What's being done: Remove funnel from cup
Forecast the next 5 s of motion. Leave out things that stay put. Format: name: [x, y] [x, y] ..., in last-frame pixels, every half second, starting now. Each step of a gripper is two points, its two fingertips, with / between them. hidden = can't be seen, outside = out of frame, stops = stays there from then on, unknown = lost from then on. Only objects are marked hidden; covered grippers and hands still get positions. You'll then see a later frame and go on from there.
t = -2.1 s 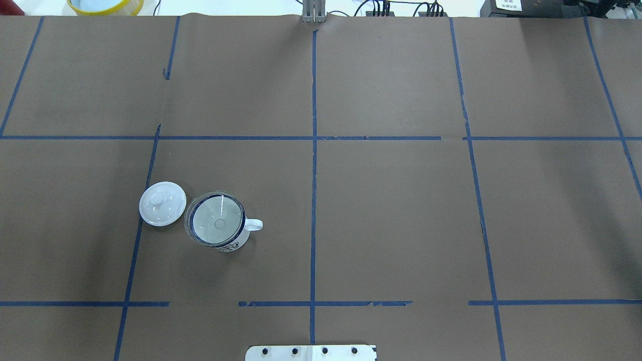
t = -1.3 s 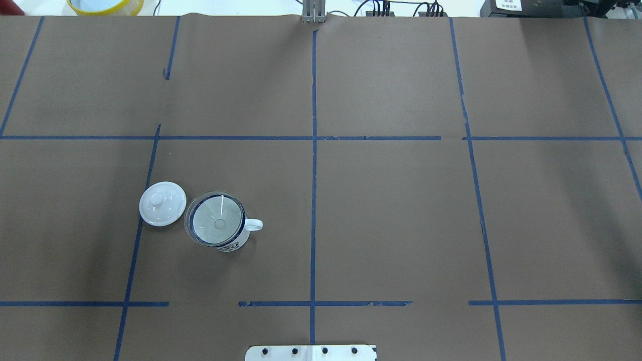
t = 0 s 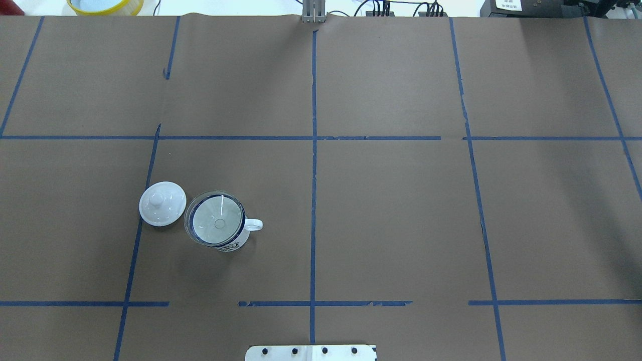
clear glass funnel: [216, 220] [216, 220] [216, 220] [216, 220] [216, 220] [216, 220] [216, 220] [216, 220] [216, 220] [212, 220] [200, 207]
robot's left gripper: outside outside [25, 111]/[76, 116] [144, 159]/[195, 163] [194, 194]/[240, 199] [215, 206]/[258, 207] [218, 210]/[256, 212] [226, 213]/[248, 214] [230, 216]/[246, 216] [241, 220]/[243, 219] [229, 213]/[231, 212]

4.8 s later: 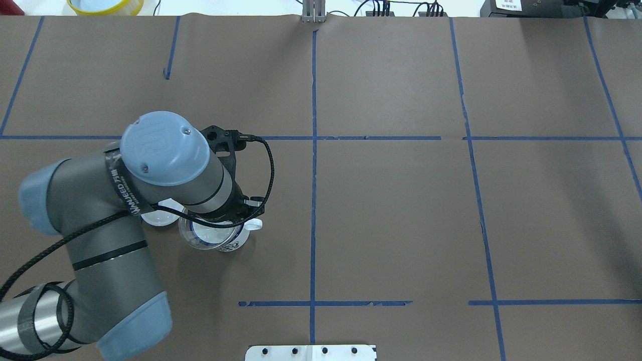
clear glass funnel: [210, 221] [190, 191] [193, 146] [209, 104] [216, 84] [208, 82] [202, 84] [197, 90] [193, 98] stops
robot's left gripper: [238, 219]/[241, 219] [215, 188]/[217, 188] [220, 128]/[222, 127] [227, 74]/[228, 72] [222, 58]/[222, 56] [209, 59]/[209, 57] [199, 63]/[199, 61] [195, 68]/[196, 65] [192, 82]/[198, 52] [186, 90]/[198, 59] [178, 117]/[201, 91]

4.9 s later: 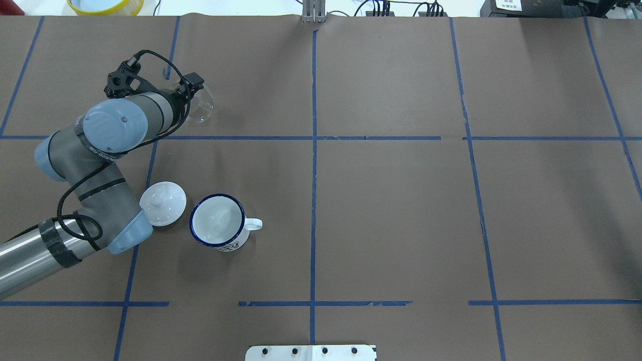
white lid with knob: [162, 204] [162, 204] [162, 204] [162, 204] [162, 204] [162, 204] [162, 204] [163, 204] [162, 203] [140, 187] [161, 194]
robot's left gripper: [178, 113]/[199, 86] [168, 136]/[201, 117] [131, 164]/[170, 155] [129, 180]/[168, 172] [134, 192]/[173, 185] [139, 194]/[173, 188] [144, 198]/[174, 192] [149, 199]/[173, 195] [153, 200]/[168, 197] [128, 181]/[144, 177] [135, 176]/[153, 171]

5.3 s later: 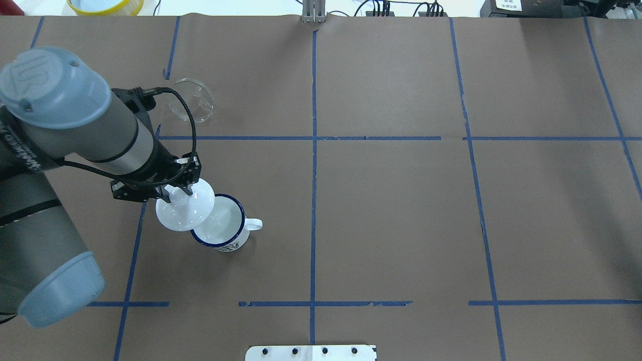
white lid with knob: [185, 204] [209, 216] [213, 218] stops
robot's left gripper: [170, 197]/[188, 191] [197, 212]/[214, 205] [200, 211]/[216, 205] [201, 211]/[218, 205] [188, 213]/[230, 197] [164, 174]/[209, 162] [86, 112]/[134, 116] outside/[25, 89] outside outside outside

